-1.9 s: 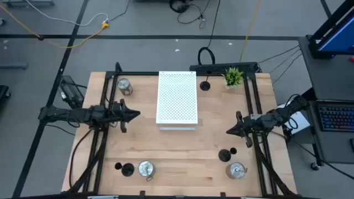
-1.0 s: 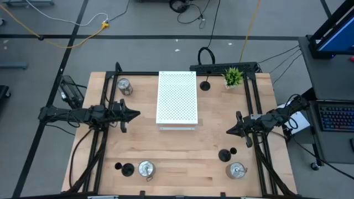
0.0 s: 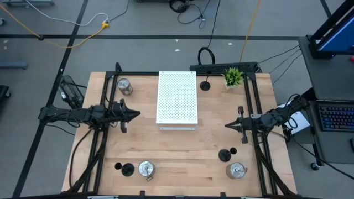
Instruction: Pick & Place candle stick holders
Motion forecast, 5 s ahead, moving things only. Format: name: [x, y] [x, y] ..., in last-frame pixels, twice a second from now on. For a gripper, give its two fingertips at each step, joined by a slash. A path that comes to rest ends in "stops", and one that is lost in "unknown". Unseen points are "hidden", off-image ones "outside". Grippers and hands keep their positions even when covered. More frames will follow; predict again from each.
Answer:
robot's left gripper: [140, 113]/[140, 113] [140, 111]/[140, 112] [129, 95]/[128, 96] [132, 94]/[132, 95] [135, 117]/[135, 118] [118, 135]/[119, 136] [114, 150]/[115, 150] [114, 152]/[115, 153] [115, 153]/[116, 154] [114, 158]/[115, 159] [110, 157]/[117, 162]
robot's right gripper: [225, 127]/[225, 127] [226, 123]/[226, 123] [226, 123]/[226, 123] [227, 122]/[227, 122] [228, 119]/[228, 119] [229, 110]/[229, 110] [229, 110]/[229, 110] [229, 110]/[229, 110] [227, 113]/[227, 113] [226, 120]/[226, 120] [226, 118]/[226, 118]

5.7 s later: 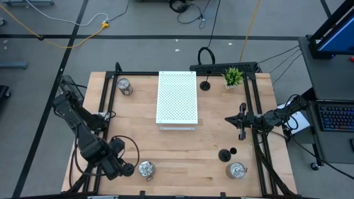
black candlestick holder: [124, 169] [124, 169] [124, 169] [113, 158] [133, 149] [161, 139] [186, 133] [191, 129] [191, 123] [191, 122] [191, 120]
robot's left gripper: [110, 159]/[117, 164] [113, 165]/[119, 170] [118, 167]/[118, 168] [111, 157]/[111, 158] [118, 138]/[119, 138] [152, 129]/[152, 129] [175, 127]/[176, 128] [181, 119]/[181, 119] [181, 118]/[182, 119] stops
robot's right gripper: [226, 118]/[226, 118] [226, 118]/[226, 118] [226, 117]/[226, 117] [229, 114]/[229, 114] [229, 114]/[229, 114] [223, 115]/[223, 115] [201, 122]/[201, 121] [190, 127]/[191, 120] [185, 123]/[185, 116] [184, 120]/[184, 119] [184, 119]/[184, 119]

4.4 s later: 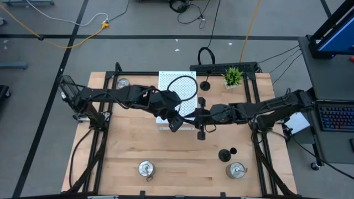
black candlestick holder: [191, 122] [191, 122] [191, 111] [190, 101] [186, 78] [185, 68] [188, 68] stops
robot's left gripper: [182, 117]/[182, 117] [181, 116]/[182, 118] [176, 113]/[181, 120] [155, 96]/[163, 104] [146, 91]/[152, 98] [145, 96]/[149, 103] [146, 93]/[150, 100] [146, 93]/[150, 99] [144, 88]/[149, 96] [145, 91]/[150, 98] [146, 92]/[150, 99]
robot's right gripper: [184, 120]/[184, 117] [184, 119]/[184, 119] [186, 116]/[186, 116] [186, 95]/[186, 95] [183, 69]/[183, 68] [182, 62]/[182, 62] [188, 63]/[188, 63] [188, 63]/[188, 63] stops

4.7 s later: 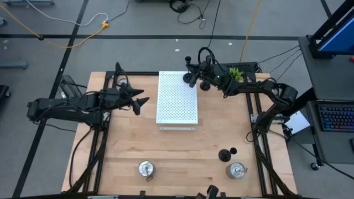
robot's right gripper: [187, 64]/[187, 64] [186, 66]/[188, 65] [185, 68]/[189, 63] [187, 74]/[192, 66] [195, 83]/[199, 75] [208, 91]/[214, 84] [209, 85]/[216, 81] [203, 84]/[211, 80] [203, 79]/[210, 77] [203, 78]/[210, 76] [200, 79]/[207, 77]

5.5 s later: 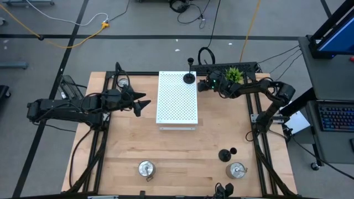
black candlestick holder: [206, 81] [206, 81] [206, 81] [209, 81] [212, 82] [214, 88] [205, 95] [192, 92] [189, 90] stops
robot's right gripper: [201, 79]/[206, 77] [203, 77]/[207, 76] [204, 77]/[206, 77] [205, 77]/[205, 77] [211, 75]/[211, 75] [213, 85]/[213, 85] [201, 92]/[201, 92] [188, 88]/[188, 88] stops

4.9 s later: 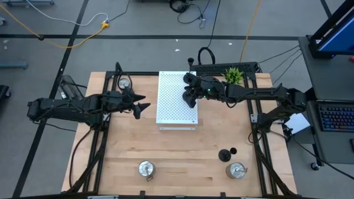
robot's right gripper: [185, 87]/[185, 87] [185, 88]/[186, 88] [184, 89]/[186, 86] [185, 91]/[189, 84] [198, 99]/[202, 90] [220, 115]/[222, 106] [236, 133]/[237, 125] [241, 150]/[240, 142] [232, 157]/[232, 150] [230, 154]/[229, 147] [230, 155]/[229, 148]

